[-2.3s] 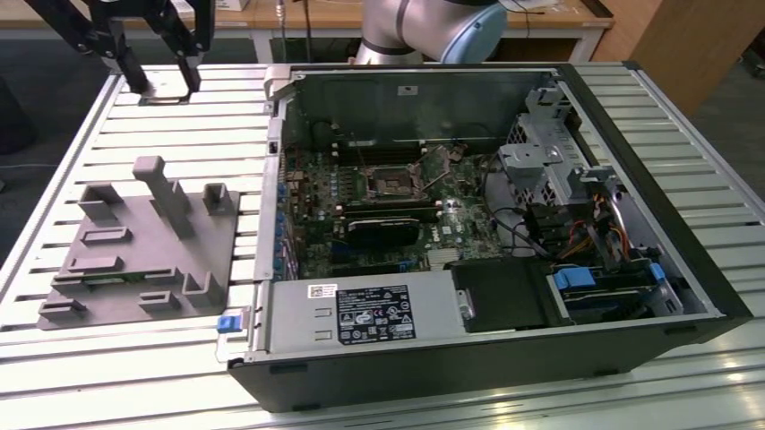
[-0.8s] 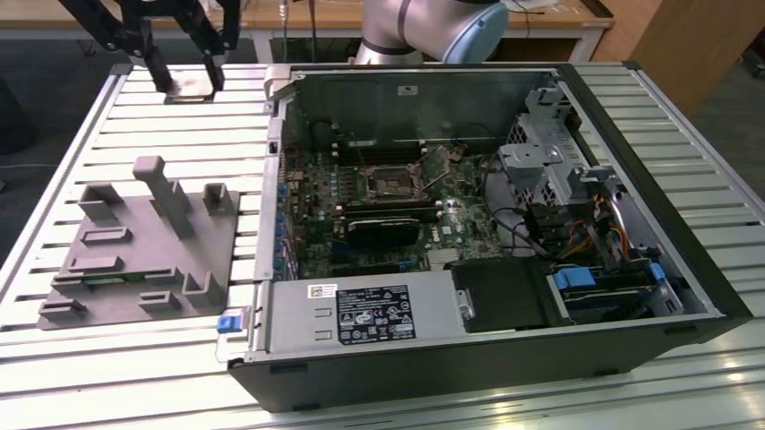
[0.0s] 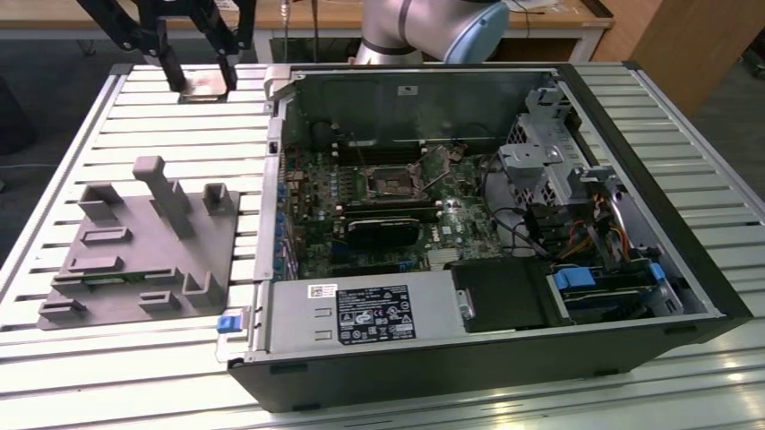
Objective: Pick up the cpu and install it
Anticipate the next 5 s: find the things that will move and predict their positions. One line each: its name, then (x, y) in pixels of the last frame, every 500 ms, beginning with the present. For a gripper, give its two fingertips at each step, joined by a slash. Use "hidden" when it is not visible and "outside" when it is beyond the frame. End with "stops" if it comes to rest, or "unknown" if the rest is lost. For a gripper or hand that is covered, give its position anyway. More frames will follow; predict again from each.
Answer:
square silver CPU chip: (203, 87) (212, 86) (218, 86) (226, 86) (234, 85) (244, 83) (254, 80) (264, 78) (273, 76) (282, 75) (289, 73)
gripper: (232, 98)/(187, 99) (240, 98)/(194, 99) (247, 98)/(202, 99) (254, 97)/(209, 99) (262, 97)/(217, 98) (274, 96)/(230, 97) (284, 93)/(240, 95) (292, 89)/(249, 90) (300, 87)/(257, 88) (306, 85)/(264, 86) (313, 84)/(271, 85)

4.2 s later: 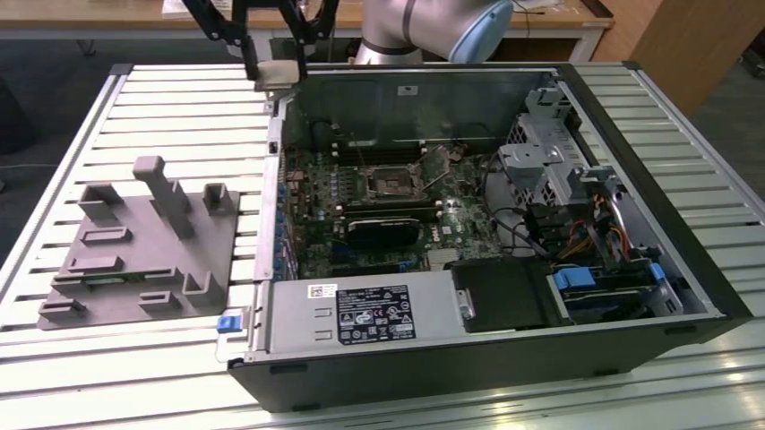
square silver CPU chip: (277, 75) (284, 74) (292, 73) (299, 72) (306, 70) (312, 69) (319, 67) (332, 66) (351, 66) (372, 65) (390, 63)
gripper: (302, 86)/(260, 87) (309, 85)/(267, 86) (316, 84)/(274, 84) (322, 82)/(280, 83) (328, 81)/(287, 82) (334, 80)/(292, 81) (337, 77)/(296, 78) (353, 76)/(313, 77) (373, 75)/(334, 76) (392, 74)/(354, 75) (408, 73)/(370, 73)

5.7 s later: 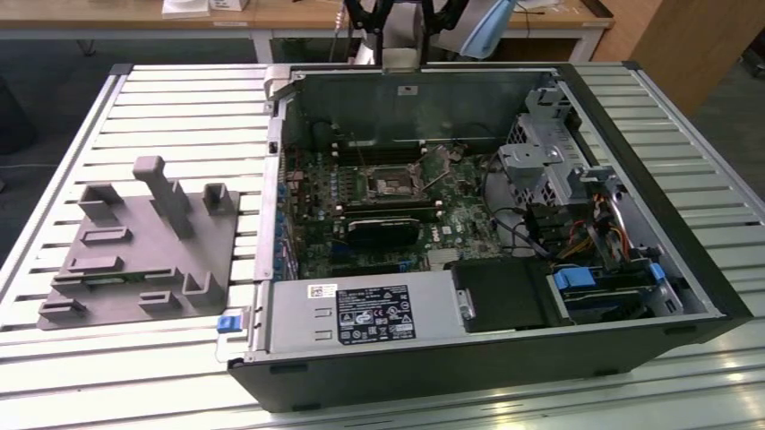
gripper: (417, 70)/(381, 70) (419, 71)/(382, 71) (426, 71)/(390, 71) (431, 71)/(394, 71) (432, 71)/(396, 71) (432, 72)/(396, 71) (433, 74)/(397, 71) (433, 76)/(397, 72) stops

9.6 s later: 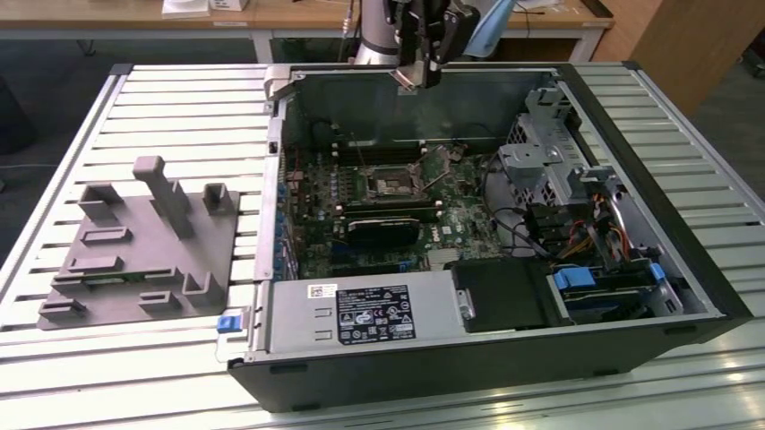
square silver CPU chip: (415, 76) (415, 78) (416, 79) (416, 79) (416, 81) (416, 83) (414, 88) (412, 93) (410, 98) (408, 103) (407, 107)
gripper: (428, 94)/(407, 75) (427, 95)/(409, 76) (426, 96)/(410, 77) (425, 98)/(411, 78) (423, 100)/(412, 79) (422, 102)/(413, 82) (420, 107)/(413, 86) (418, 113)/(411, 92) (416, 117)/(409, 96) (413, 122)/(405, 101) (411, 126)/(404, 106)

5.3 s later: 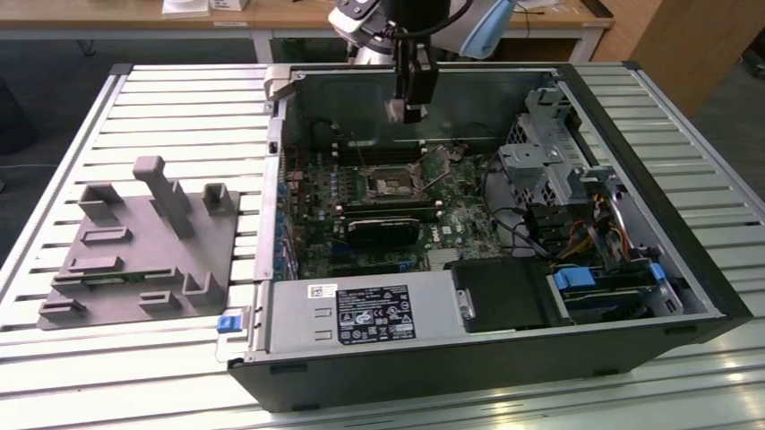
square silver CPU chip: (406, 110) (405, 115) (403, 120) (402, 125) (400, 130) (400, 135) (400, 139) (399, 144) (398, 148) (397, 152) (396, 156)
gripper: (410, 129)/(404, 108) (409, 133)/(403, 113) (406, 139)/(401, 118) (403, 144)/(399, 123) (403, 149)/(398, 128) (402, 153)/(398, 133) (402, 157)/(397, 136) (401, 161)/(396, 141) (400, 166)/(396, 145) (399, 169)/(395, 149) (398, 174)/(394, 153)

